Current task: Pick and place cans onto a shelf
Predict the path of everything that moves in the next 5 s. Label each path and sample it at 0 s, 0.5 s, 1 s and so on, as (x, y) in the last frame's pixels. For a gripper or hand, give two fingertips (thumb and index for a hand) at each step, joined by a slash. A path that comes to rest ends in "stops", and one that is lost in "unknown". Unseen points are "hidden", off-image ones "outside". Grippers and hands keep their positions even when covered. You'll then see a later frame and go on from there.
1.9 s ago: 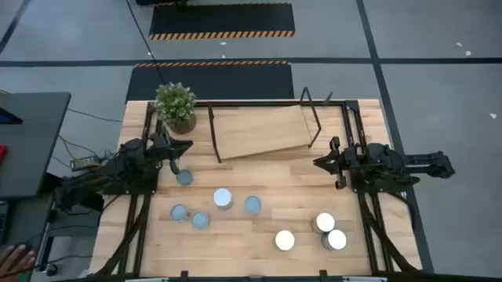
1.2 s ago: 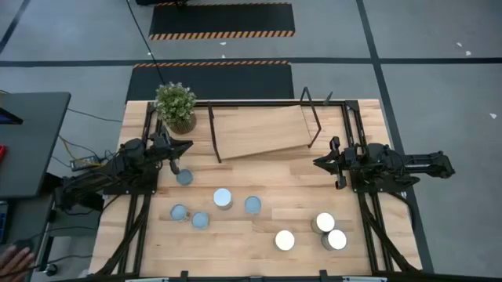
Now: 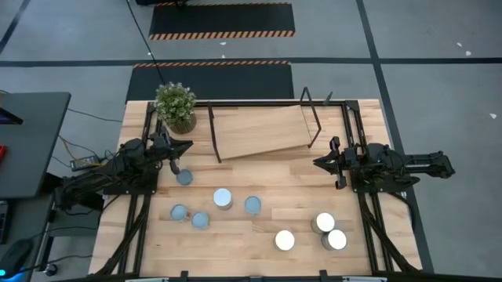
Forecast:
robot's left gripper: (193, 142)/(193, 143) (193, 142)/(193, 143) (192, 141)/(193, 143) (185, 133)/(185, 134) (174, 124)/(174, 125) (176, 124)/(175, 125) (182, 131)/(179, 135) (183, 131)/(180, 136) stops
robot's right gripper: (313, 163)/(313, 161) (313, 163)/(313, 161) (313, 163)/(313, 161) (320, 139)/(320, 138) (328, 125)/(328, 125) (328, 126)/(327, 126) (310, 159)/(310, 158) (320, 191)/(320, 191) (326, 214)/(326, 210) (322, 223)/(327, 203) (316, 222)/(328, 206)

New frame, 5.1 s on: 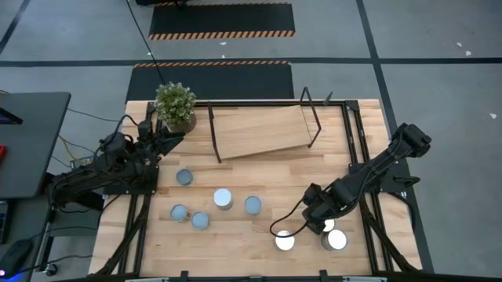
silver-topped can with pale green label: (322, 223) (322, 223) (322, 223) (322, 223) hidden (304, 195) (291, 166) (285, 135) (279, 118) (284, 109) (289, 106)
robot's right gripper: (316, 223)/(328, 207) (316, 227)/(329, 212) (318, 230)/(331, 216) (321, 229)/(330, 217) (318, 222)/(323, 207) (308, 201)/(307, 185) (296, 171)/(292, 155) (294, 144)/(291, 128) (282, 123)/(281, 108) (288, 115)/(288, 101) (292, 114)/(292, 101)

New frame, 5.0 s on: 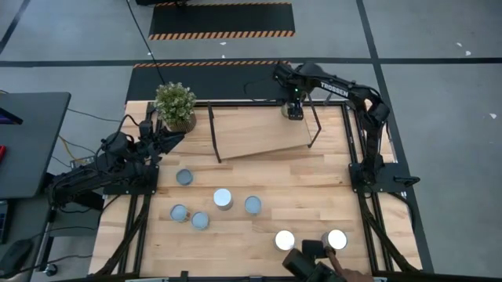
human hand on the right: (333, 278)/(329, 251) (334, 278)/(329, 250) (333, 279)/(329, 248) (327, 280)/(326, 254) (323, 280)/(324, 259) outside outside outside outside outside outside
robot's right gripper: (292, 114)/(292, 101) (293, 117)/(293, 102) (294, 114)/(294, 96) (295, 112)/(293, 94) (283, 117)/(283, 98) (273, 172)/(271, 155) (302, 194)/(302, 174) (319, 216)/(331, 201) (322, 241)/(337, 227) (330, 245)/(345, 231) (329, 247)/(343, 233)

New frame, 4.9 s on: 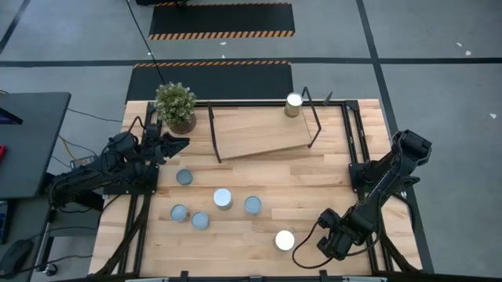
silver-topped can with grey-blue label: hidden (337, 238) (322, 204) (299, 159) (291, 134) (293, 125) (295, 124) stops
human hand on the right: outside outside outside outside outside (323, 280)/(327, 272) (326, 280)/(330, 272) outside outside (306, 280)/(310, 274) (310, 280)/(314, 274)
robot's right gripper: (329, 247)/(343, 234) (333, 246)/(341, 232) (321, 213)/(322, 197) (296, 168)/(294, 153) (291, 136)/(290, 122) (295, 134)/(294, 118) (298, 131)/(296, 113) (300, 128)/(299, 109) (269, 129)/(269, 109) (281, 123)/(279, 106) (287, 122)/(285, 105)

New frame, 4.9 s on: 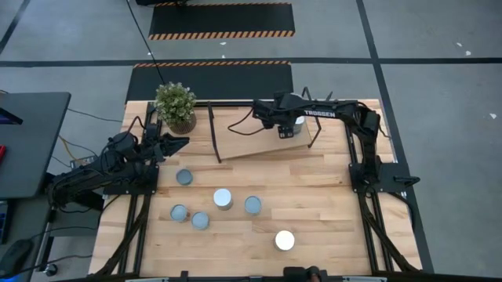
silver-topped can with pale label: (284, 240) (284, 240) (284, 240) (284, 240) (284, 240) (284, 240) (284, 240) (283, 238) (279, 232) (276, 218) (276, 195)
robot's left gripper: (190, 139)/(189, 141) (190, 139)/(189, 142) (189, 141)/(187, 144) (190, 143)/(189, 145) (191, 144)/(190, 147) (192, 148)/(192, 150) stops
robot's right gripper: (286, 122)/(284, 105) (285, 123)/(284, 106) (266, 154)/(268, 135) (285, 212)/(278, 190) (290, 249)/(279, 227) (291, 252)/(278, 230) (292, 251)/(279, 230) (290, 247)/(278, 227) (287, 241)/(276, 226) (281, 225)/(274, 210) (281, 202)/(276, 186)

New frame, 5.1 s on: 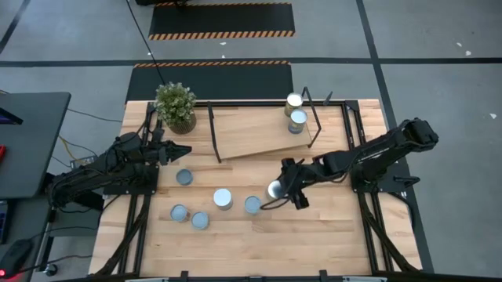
silver-topped can with pale label: (276, 190) (274, 159) (270, 137) (270, 123) (272, 118) (274, 118) (276, 117) (277, 114) (278, 113) stops
human hand on the right: outside outside outside outside outside outside (321, 280)/(325, 276) (314, 280)/(317, 273) (322, 280)/(326, 273) outside (307, 280)/(309, 267)
robot's right gripper: (281, 198)/(276, 182) (279, 169)/(278, 153) (272, 142)/(273, 127) (269, 127)/(273, 114) (273, 122)/(278, 109) (274, 122)/(279, 106) (275, 117)/(280, 99) (273, 118)/(276, 100) (282, 117)/(284, 99) (273, 115)/(277, 97) (265, 110)/(268, 93)

